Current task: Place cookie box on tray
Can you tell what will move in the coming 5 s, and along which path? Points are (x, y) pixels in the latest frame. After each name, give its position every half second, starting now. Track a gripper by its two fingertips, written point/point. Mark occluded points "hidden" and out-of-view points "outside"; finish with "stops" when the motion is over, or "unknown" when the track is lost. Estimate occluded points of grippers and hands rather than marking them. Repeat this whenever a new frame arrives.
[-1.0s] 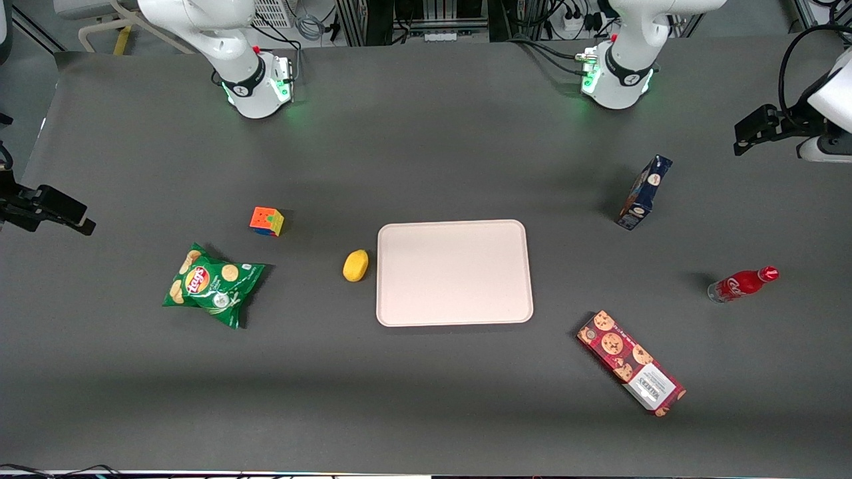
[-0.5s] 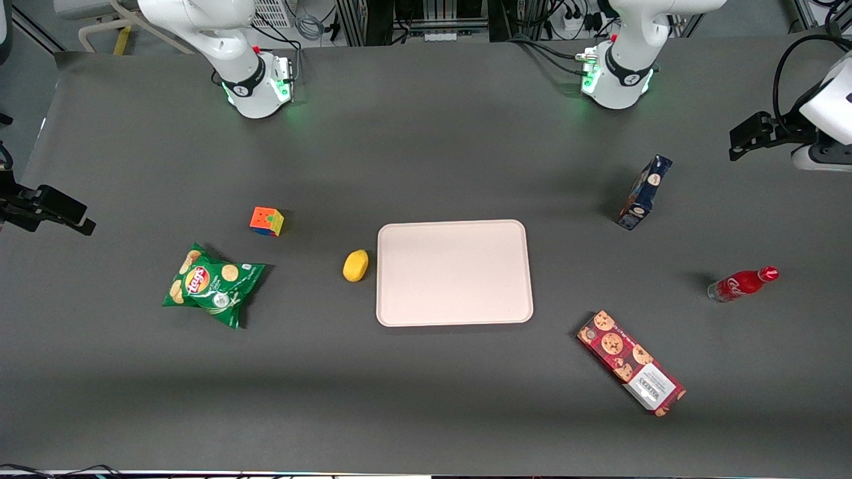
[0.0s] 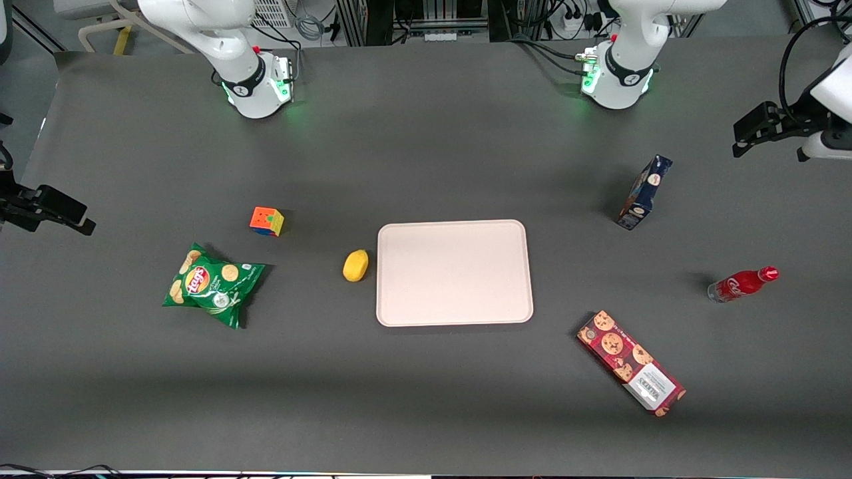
dark blue cookie box: (644, 192) (644, 192) (644, 192) (644, 192) (644, 192) (649, 193) (664, 201) (611, 207) (540, 247) (514, 273) (513, 273)
right gripper: (735, 128)/(736, 153) (717, 99)/(717, 122) (682, 127)/(685, 150) (651, 166)/(659, 187) (639, 179)/(650, 195) (646, 183)/(657, 195) (664, 185)/(675, 200) (609, 194)/(619, 213) (536, 240)/(547, 253) (507, 270)/(525, 273) (514, 265)/(533, 270)

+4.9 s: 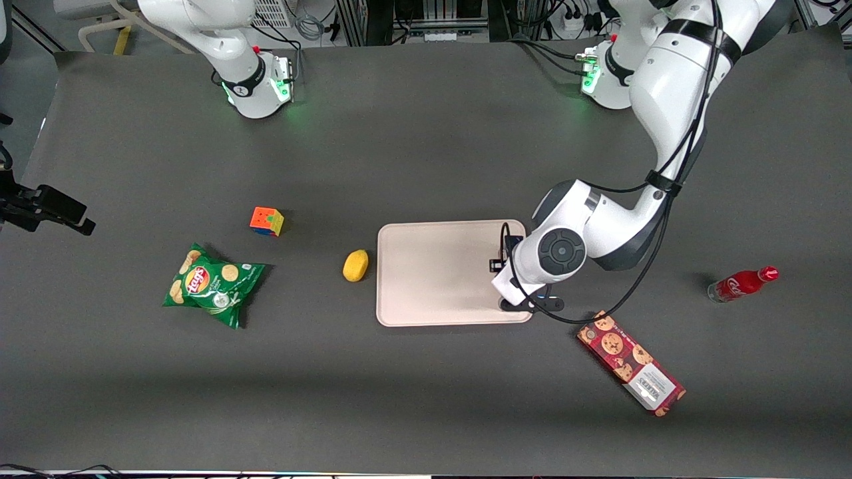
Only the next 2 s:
right gripper: (505, 270)/(526, 273) (564, 239)/(575, 254) (670, 168)/(674, 190) (742, 114)/(743, 138) (723, 124)/(724, 148)

